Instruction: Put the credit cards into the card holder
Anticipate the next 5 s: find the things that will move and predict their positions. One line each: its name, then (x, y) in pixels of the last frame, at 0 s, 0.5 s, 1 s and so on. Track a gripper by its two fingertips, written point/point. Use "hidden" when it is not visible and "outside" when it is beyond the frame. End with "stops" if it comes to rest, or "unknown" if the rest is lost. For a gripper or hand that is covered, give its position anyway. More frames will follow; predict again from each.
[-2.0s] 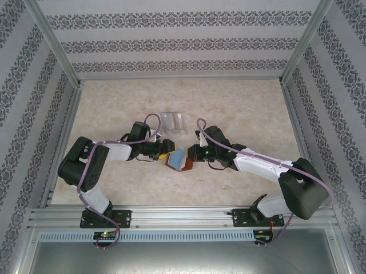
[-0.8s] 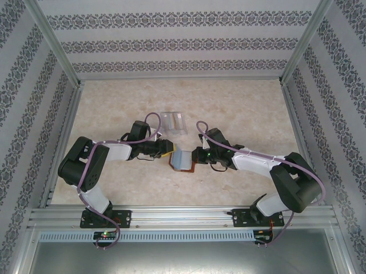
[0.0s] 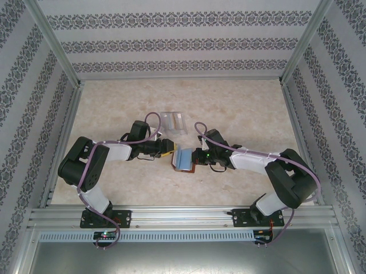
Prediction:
robot's right gripper: (192, 159)/(193, 159) (191, 158)/(192, 158) (186, 156)/(192, 157) (181, 157)/(190, 157) (180, 158)/(189, 159) (180, 158)/(189, 158) (180, 158)/(189, 158) (183, 154)/(193, 155) (174, 156)/(185, 158) (169, 158)/(181, 160) (169, 157)/(181, 160)

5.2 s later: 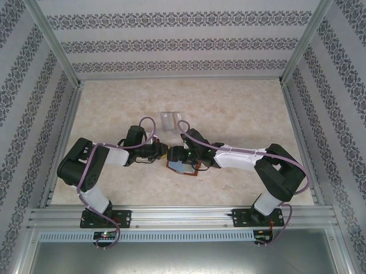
robot's right gripper: (169, 156)/(180, 158) (171, 159)/(181, 161) (171, 160)/(182, 162) (176, 160)/(188, 162) (192, 159)/(205, 161) (177, 157)/(190, 158) (173, 162)/(187, 163) (172, 161)/(186, 162) (172, 161)/(186, 163) (177, 160)/(191, 162) (174, 159)/(188, 160)

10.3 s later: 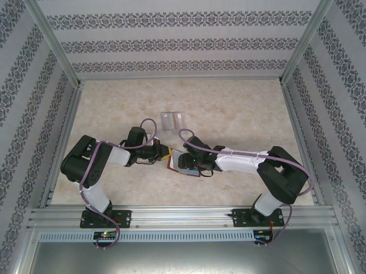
robot's left gripper: (172, 153)/(172, 153) (172, 153)/(172, 153) (169, 155)/(169, 155) (165, 155)/(171, 150) (147, 146)/(155, 139) (142, 144)/(151, 137) (140, 143)/(150, 137) (144, 137)/(154, 131) (153, 149)/(164, 145) (156, 162)/(164, 159) (157, 166)/(165, 163)
robot's right gripper: (182, 163)/(193, 164) (192, 157)/(205, 157) (176, 155)/(183, 155) (174, 162)/(185, 161) (167, 166)/(182, 162) (168, 166)/(184, 160) (168, 155)/(185, 150) (172, 136)/(187, 135) (177, 158)/(184, 158) (169, 164)/(175, 164) (168, 162)/(174, 163)

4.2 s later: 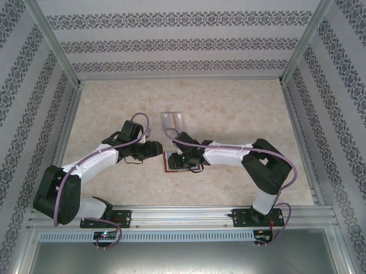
robot's left gripper: (154, 154)/(162, 152) (156, 165)/(164, 162) (158, 166)/(165, 163) (158, 166)/(164, 164) (160, 151)/(160, 151) (166, 158)/(166, 158) stops
robot's right gripper: (171, 165)/(178, 164) (168, 163)/(174, 164) (169, 161)/(174, 162) (169, 161)/(173, 162) (169, 161)/(173, 162) (169, 161)/(173, 162) (169, 160)/(173, 162) (173, 132)/(181, 135) (169, 118)/(180, 118) (167, 121)/(179, 118) (175, 120)/(185, 117)

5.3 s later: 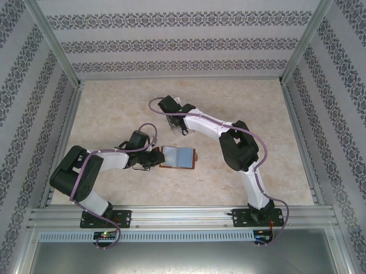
teal credit card: hidden hidden hidden (180, 113) (188, 138) (183, 156) (184, 158) (184, 158) (184, 156) (181, 157) (179, 157)
robot's right gripper: (177, 120)/(187, 117) (181, 117)/(186, 115) (184, 117)/(185, 116) (187, 109)/(187, 109) (192, 142)/(192, 142) (184, 153)/(185, 153) (184, 156)/(185, 156) (185, 156)/(185, 156) (186, 153)/(186, 154) (183, 155)/(183, 155) (181, 156)/(181, 156)

